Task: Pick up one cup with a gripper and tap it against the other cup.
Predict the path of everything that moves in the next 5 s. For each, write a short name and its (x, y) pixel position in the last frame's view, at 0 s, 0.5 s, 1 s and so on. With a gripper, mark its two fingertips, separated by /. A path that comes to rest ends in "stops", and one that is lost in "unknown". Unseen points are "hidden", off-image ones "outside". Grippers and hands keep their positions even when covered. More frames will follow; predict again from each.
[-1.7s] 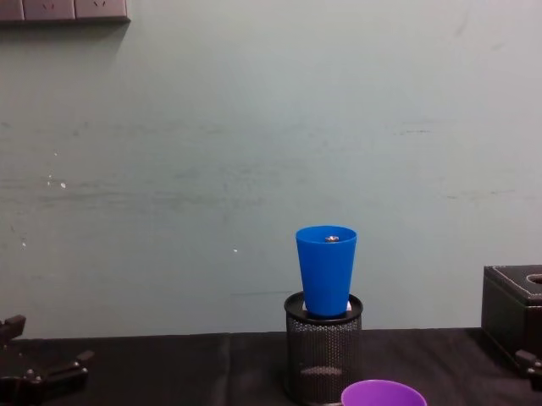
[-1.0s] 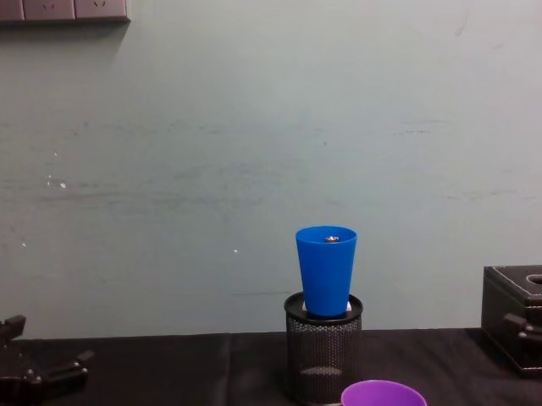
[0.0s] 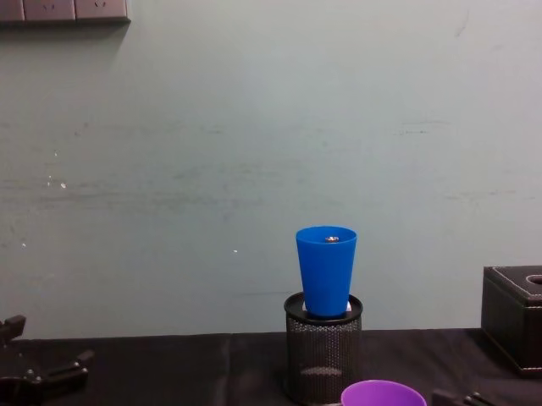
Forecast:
purple plastic cup: (384, 398) (384, 398) (378, 397) (375, 397) (373, 391) (368, 350) (360, 297) (358, 286) stops
robot's right gripper: outside/(434, 403) outside/(398, 389) outside/(380, 384) outside/(378, 384) outside/(372, 382) (324, 336)/(367, 312) (314, 251)/(357, 235) stops

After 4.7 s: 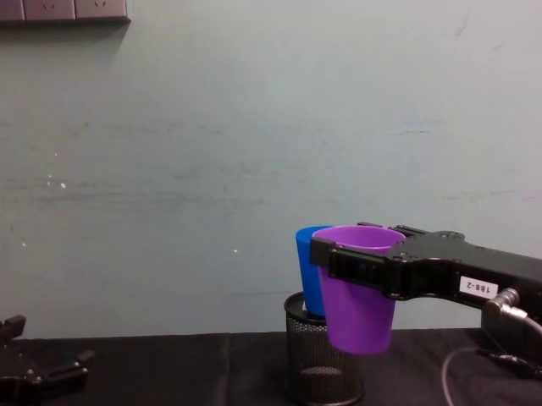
robot's right gripper: (313, 251)/(357, 235) (313, 251)/(357, 234) (313, 251)/(357, 235) (313, 251)/(357, 235) (313, 251)/(357, 235) (313, 251)/(357, 235) (313, 251)/(357, 235) (313, 251)/(357, 235) (313, 251)/(357, 235) (311, 249)/(354, 233) (310, 256)/(352, 245)

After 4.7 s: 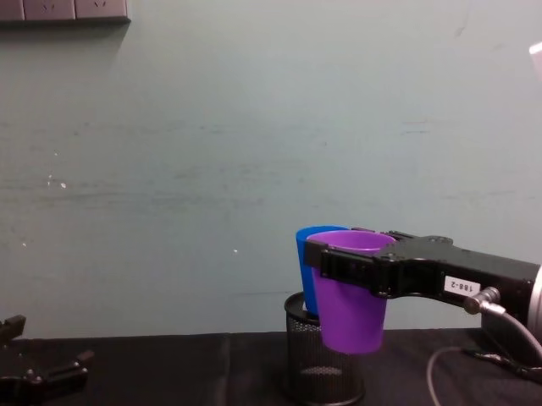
purple plastic cup: (351, 289) (348, 278) (345, 267) (341, 256) (341, 247) stops
robot's right gripper: (308, 252)/(351, 239) (311, 260)/(353, 249) (304, 242)/(346, 230) (304, 226)/(345, 215) (306, 216)/(346, 206) stops

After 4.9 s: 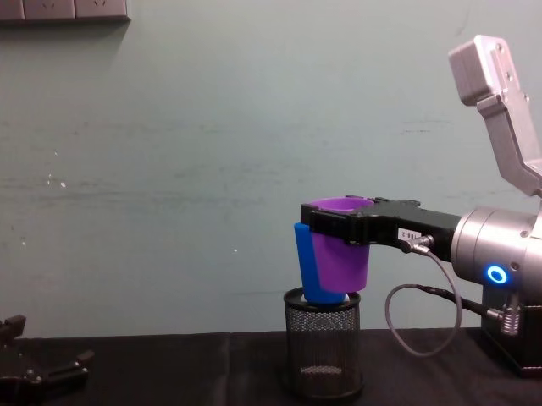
purple plastic cup: (341, 244) (341, 244) (341, 244) (341, 244) (341, 244) (341, 244) (341, 244) (341, 244) (341, 244) (341, 244) (342, 258)

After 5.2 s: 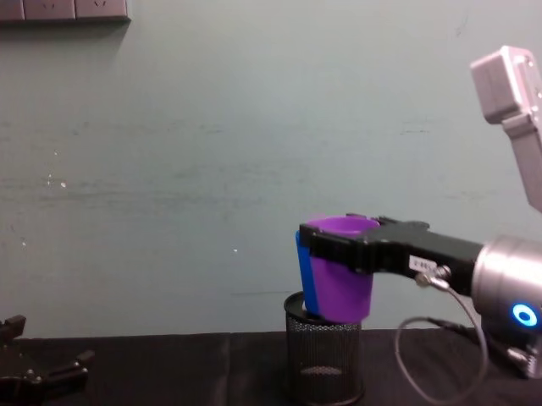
purple plastic cup: (343, 268) (367, 348) (392, 381) (390, 388) (384, 394) (378, 397) stops
robot's right gripper: (303, 232)/(345, 220) (320, 311)/(366, 291) (346, 365)/(393, 340) (344, 396)/(391, 370) (338, 404)/(386, 378) outside/(380, 385) outside/(388, 382) (323, 359)/(388, 328) (423, 313)/(490, 291) (509, 347)/outside (507, 350)/outside

